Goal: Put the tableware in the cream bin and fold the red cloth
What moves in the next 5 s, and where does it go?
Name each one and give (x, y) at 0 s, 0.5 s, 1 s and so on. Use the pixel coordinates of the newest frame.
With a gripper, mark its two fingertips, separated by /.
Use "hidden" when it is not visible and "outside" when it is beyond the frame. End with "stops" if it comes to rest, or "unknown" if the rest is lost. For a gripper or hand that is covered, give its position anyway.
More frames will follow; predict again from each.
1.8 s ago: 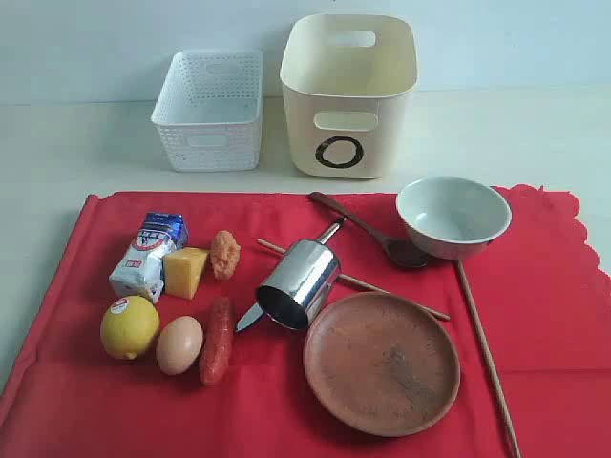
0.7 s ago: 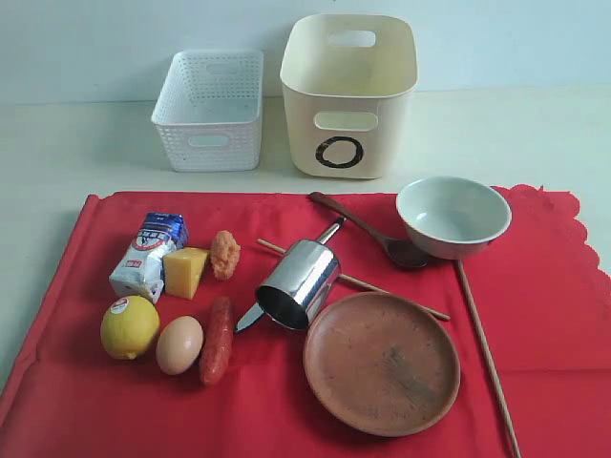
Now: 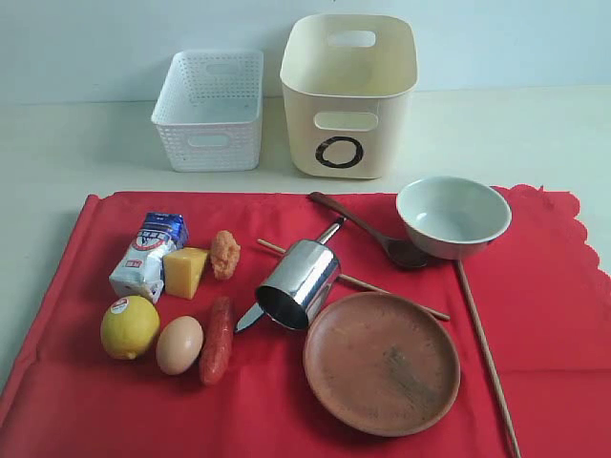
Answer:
fried chicken nugget: (224, 255) (224, 255) (224, 255) (224, 255) (224, 255) (224, 255) (224, 255) (224, 255) (217, 254) (209, 194) (201, 94)
robot's left gripper: outside outside outside (71, 87)/(72, 87) (216, 153)/(217, 153) (143, 176)/(143, 176) (211, 201)/(250, 223) (205, 220)/(249, 251) (214, 245)/(239, 265) (215, 232)/(239, 253) (220, 39)/(253, 58)

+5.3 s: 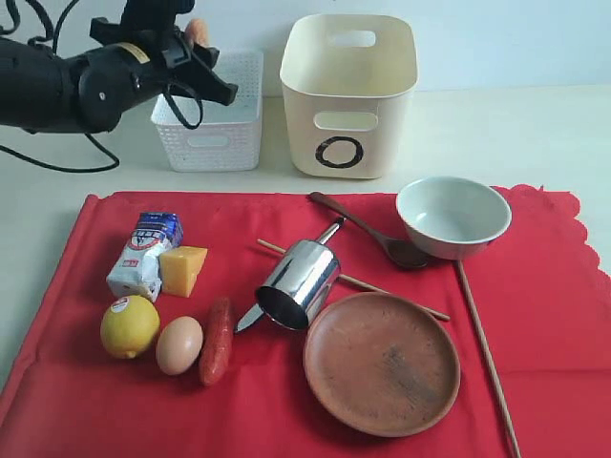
fried chicken nugget: (197, 40) (197, 67) (217, 102) (236, 113) stops
blue and white milk carton: (145, 256) (145, 256) (145, 256) (145, 256) (145, 256) (145, 256) (144, 256) (150, 235) (164, 194) (165, 196) (164, 205)
robot's left gripper: (188, 41)/(222, 59) (182, 70)/(214, 80) (188, 85)/(229, 97) (185, 86)/(233, 102) (155, 114)/(204, 135) (143, 209)/(188, 230) (150, 225)/(185, 241) (155, 212)/(187, 226) (161, 151)/(192, 165) (158, 147)/(190, 160) (158, 164)/(189, 177)

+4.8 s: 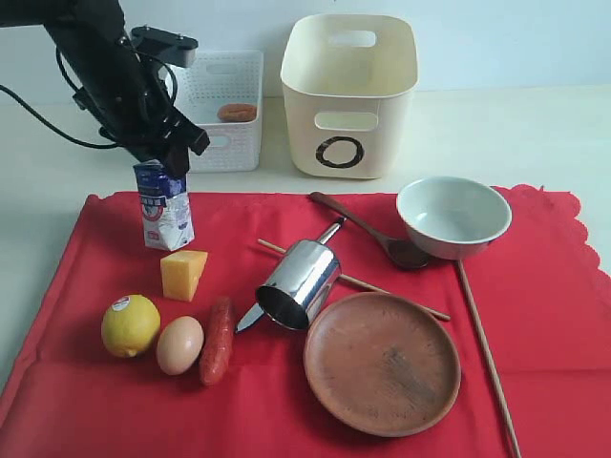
blue and white milk carton: (164, 205) (164, 205) (168, 161) (191, 57) (214, 86) (218, 114) stops
yellow cheese wedge: (182, 274) (182, 274) (182, 274) (182, 274) (182, 274) (182, 274) (182, 274) (182, 274) (182, 273) (182, 272) (185, 251)
robot's left gripper: (157, 163)/(188, 176) (156, 165)/(187, 179) (158, 133)/(189, 148) outside/(212, 4) (203, 47)/(233, 61) (205, 70)/(235, 84) (174, 18)/(219, 39) (196, 73)/(197, 73) (178, 256)/(178, 256) (159, 263)/(207, 274) (170, 277)/(199, 283)

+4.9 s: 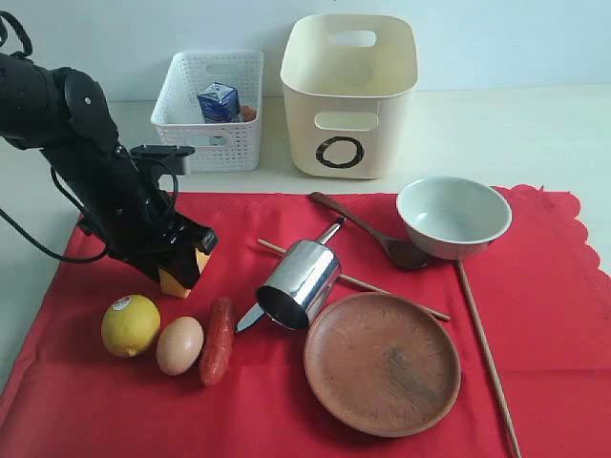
yellow cheese wedge: (182, 271) (195, 171) (208, 71) (198, 65) (188, 97) (197, 120) (202, 123) stops
robot's left gripper: (169, 278)/(199, 284) (184, 200)/(212, 206) (191, 79)/(220, 91) (199, 82)/(227, 90) (176, 100)/(206, 104) (170, 106)/(214, 112) (173, 78)/(174, 78) (128, 159)/(129, 159) (126, 304)/(126, 304) (115, 326)/(144, 333) (106, 285)/(159, 303)

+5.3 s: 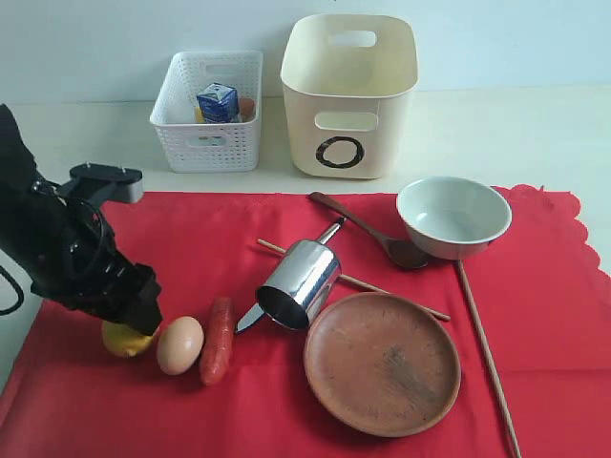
yellow lemon: (130, 327) (125, 326) (135, 272) (154, 147) (163, 80) (172, 89) (186, 114) (197, 138) stops
robot's left gripper: (106, 310)/(157, 329) (109, 336)/(152, 350) (116, 305)/(157, 319) (154, 148)/(196, 159) (153, 69)/(198, 80) (166, 98)/(207, 108) (162, 97)/(215, 109) (163, 94)/(218, 106) (181, 95)/(183, 96) (205, 312)/(205, 312) (189, 331)/(196, 336)

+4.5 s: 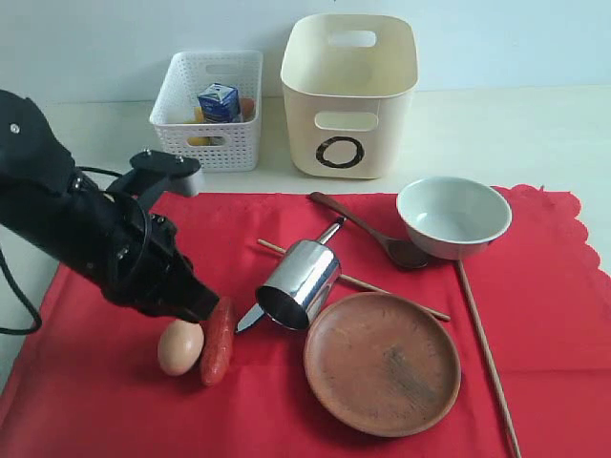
brown egg: (180, 345) (180, 345) (180, 345) (176, 352) (177, 321) (183, 268) hidden (173, 88) (176, 103) (173, 113) (173, 115)
robot's left gripper: (205, 312)/(205, 312) (189, 331)/(196, 336) (168, 306)/(214, 341) (169, 337)/(206, 366) (169, 329)/(198, 355) (198, 181)/(232, 202) (155, 52)/(196, 66) (164, 74)/(202, 81) (160, 83)/(204, 89) (155, 89)/(203, 94) (183, 89)/(187, 90)

